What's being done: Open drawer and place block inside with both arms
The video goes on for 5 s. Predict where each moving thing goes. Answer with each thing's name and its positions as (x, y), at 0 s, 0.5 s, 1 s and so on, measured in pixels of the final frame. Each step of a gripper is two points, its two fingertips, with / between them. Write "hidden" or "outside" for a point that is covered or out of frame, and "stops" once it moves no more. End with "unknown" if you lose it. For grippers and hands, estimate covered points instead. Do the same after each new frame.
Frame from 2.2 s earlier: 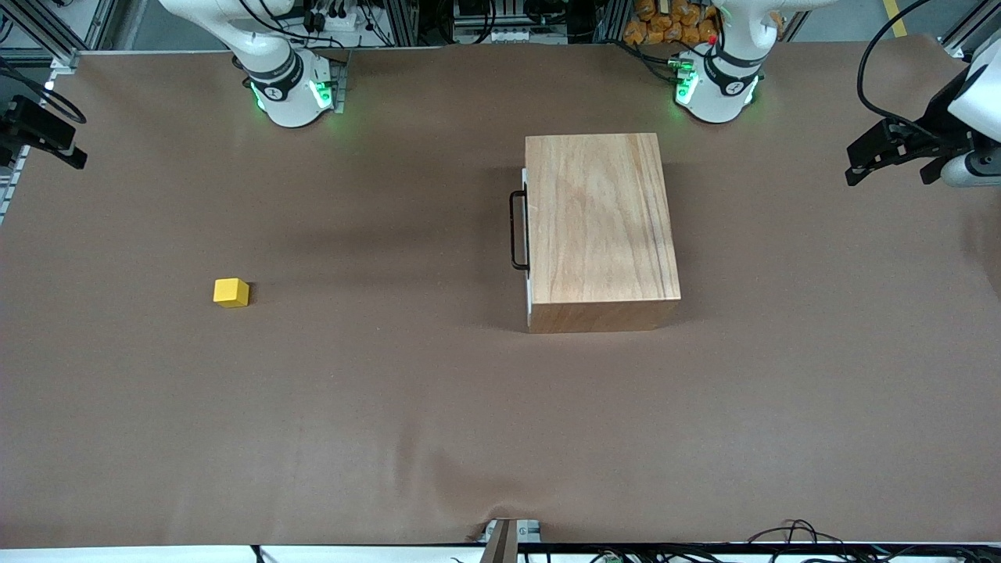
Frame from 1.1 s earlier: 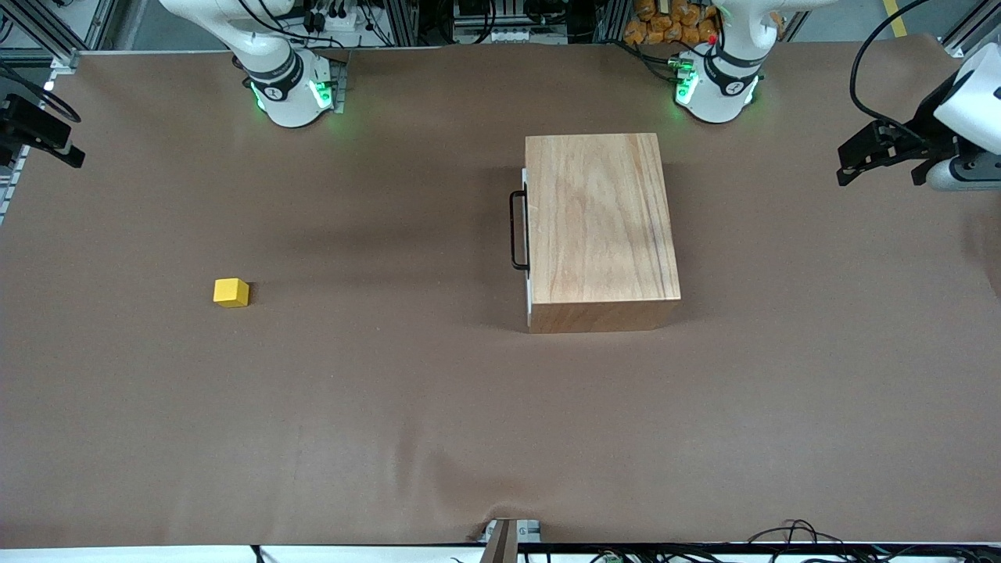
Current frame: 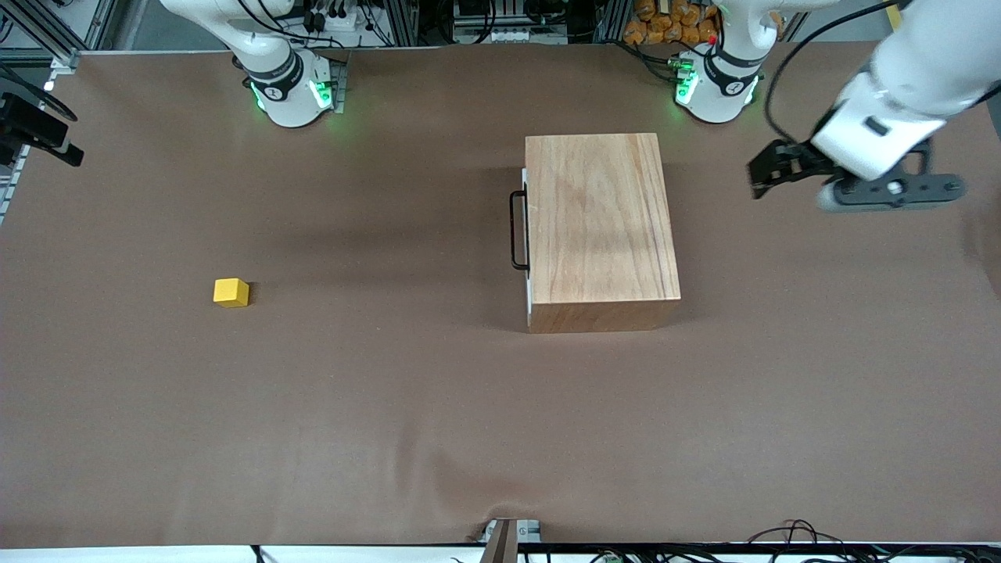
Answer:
robot's left gripper: (751, 195)/(816, 192) (591, 219)/(650, 211) (492, 222)/(547, 213) (454, 235)/(505, 228) (462, 238)/(508, 228) (471, 239)/(514, 229) (474, 240)/(516, 230) (475, 242)/(517, 233) (468, 245)/(510, 236) (457, 247)/(500, 240) (445, 248)/(489, 243)

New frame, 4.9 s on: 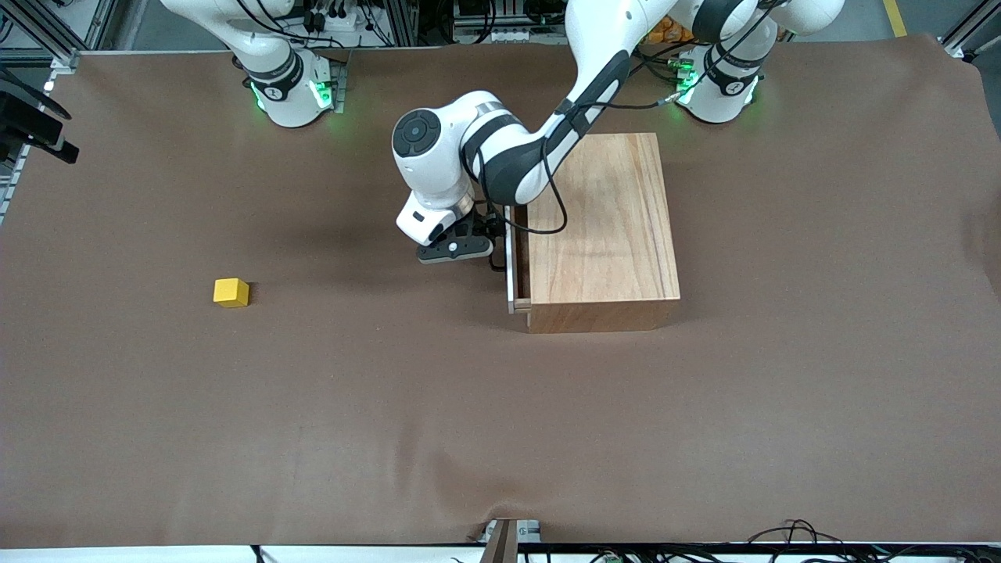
wooden drawer with black handle: (574, 231) (568, 231) (555, 231) (541, 231) (533, 231) stops
robot's left gripper: (447, 248)/(490, 242) (440, 249)/(484, 244) (430, 245)/(473, 241) (417, 244)/(461, 240) (409, 243)/(453, 239) (396, 243)/(441, 238) (387, 243)/(436, 236) (510, 255)/(569, 238) (688, 254)/(753, 236) (852, 223)/(923, 211) (852, 203)/(919, 192)
robot's right gripper: (9, 156)/(74, 158) (5, 156)/(72, 158) (5, 156)/(72, 158) (5, 156)/(72, 158) (4, 156)/(71, 159) (5, 157)/(72, 160) (37, 187)/(99, 191) (101, 232)/(153, 237) (165, 270)/(209, 269) (198, 285)/(238, 283) (208, 288)/(245, 286)

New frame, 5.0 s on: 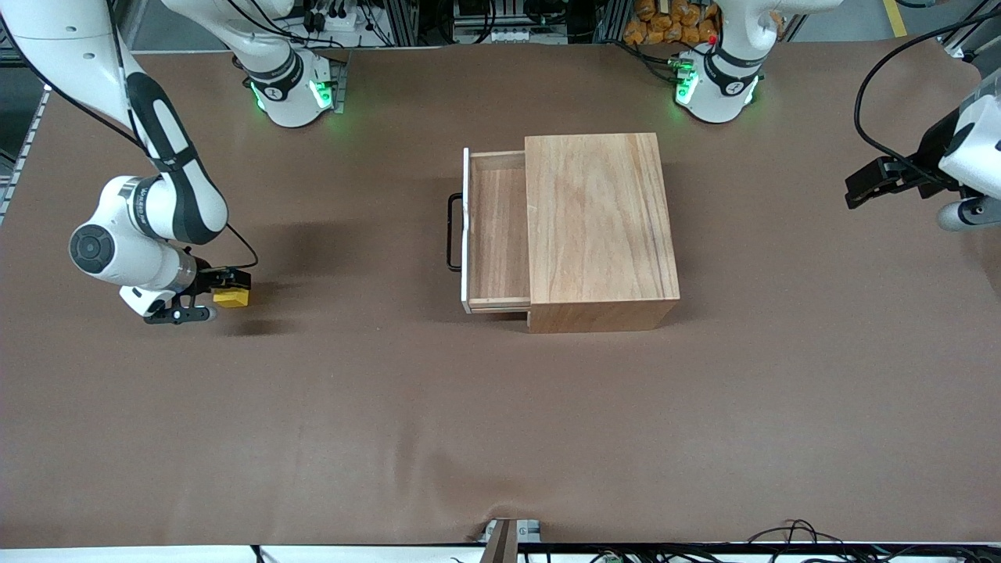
yellow block: (232, 292) (244, 286) (306, 261) (408, 228) (480, 210) (493, 226) stops
robot's left gripper: (852, 203)/(919, 192) (853, 180)/(920, 172) stops
robot's right gripper: (208, 288)/(245, 285) (221, 282)/(243, 280) (287, 260)/(315, 258) (412, 212)/(440, 209) (465, 205)/(492, 203) (473, 221)/(508, 221) (428, 237)/(479, 242) (300, 300)/(346, 323) (154, 291)/(204, 317) (8, 193)/(82, 204) (15, 164)/(83, 176)

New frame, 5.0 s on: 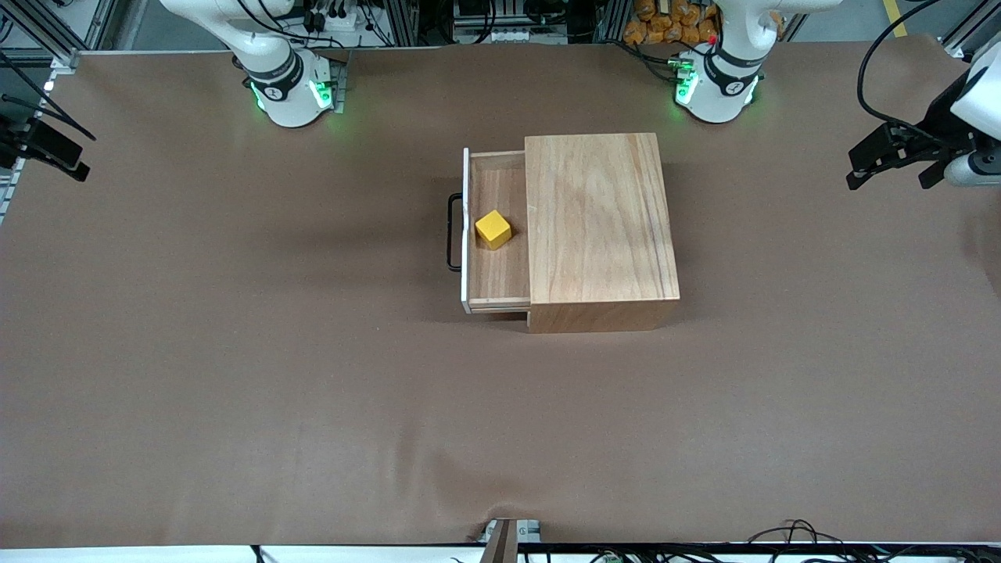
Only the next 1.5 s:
robot's right gripper: (14, 164)/(83, 176) (16, 171)/(87, 180) (37, 176)/(103, 180) (38, 177)/(104, 180)

